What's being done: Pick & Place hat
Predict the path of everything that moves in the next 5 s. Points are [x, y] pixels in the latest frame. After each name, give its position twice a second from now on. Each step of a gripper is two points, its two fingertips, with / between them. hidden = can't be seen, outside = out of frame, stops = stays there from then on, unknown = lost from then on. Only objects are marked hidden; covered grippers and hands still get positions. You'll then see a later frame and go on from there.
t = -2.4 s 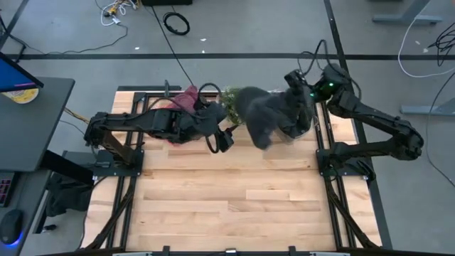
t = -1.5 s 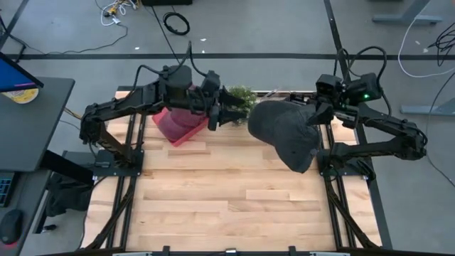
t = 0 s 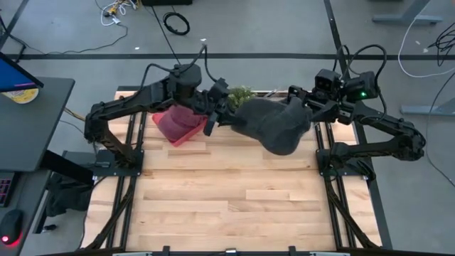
dark gray baseball cap: [273, 124] [267, 110] [260, 95] [258, 89] [261, 89] [273, 96] [284, 91] [285, 96] [284, 102] [284, 107] [284, 110]
robot's left gripper: [247, 123]/[247, 123] [229, 101]/[229, 102] [231, 89]/[231, 89] [232, 90]/[232, 91] [236, 89]/[237, 92] [221, 82]/[229, 95] [210, 77]/[218, 90] stops
robot's right gripper: [311, 119]/[294, 113] [301, 106]/[281, 95] [288, 110]/[270, 100] [288, 115]/[276, 110] [284, 111]/[283, 110] [284, 89]/[284, 89] [281, 68]/[281, 68] [280, 77]/[280, 77] [279, 84]/[280, 84] [285, 89]/[285, 89] [281, 99]/[281, 99]

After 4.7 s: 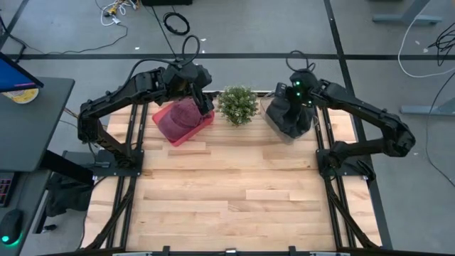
robot's left gripper: [211, 77]/[218, 92] [211, 77]/[218, 92] [211, 77]/[218, 92] [211, 77]/[218, 92] [211, 80]/[218, 94] [217, 95]/[222, 107] [240, 124]/[240, 124] [222, 123]/[222, 123] [193, 126]/[193, 126] [173, 129]/[173, 129] [167, 131]/[167, 131]
robot's right gripper: [283, 95]/[284, 95] [283, 104]/[283, 104] [283, 105]/[285, 106] [286, 103]/[295, 106] [289, 108]/[296, 109] [293, 115]/[293, 114] stops

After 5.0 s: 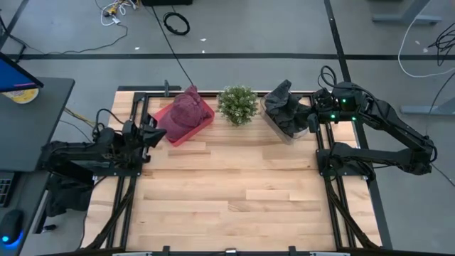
robot's left gripper: [167, 131]/[167, 131] [165, 132]/[165, 132] [174, 138]/[174, 138] [178, 148]/[178, 148] stops
robot's right gripper: [294, 115]/[295, 115] [294, 115]/[295, 115] [294, 115]/[295, 115] [294, 115]/[295, 115] [295, 116]/[295, 116] [293, 107]/[294, 107] [285, 134]/[285, 134] [300, 137]/[300, 137] [294, 146]/[294, 146] [290, 146]/[290, 146] [284, 155]/[284, 155]

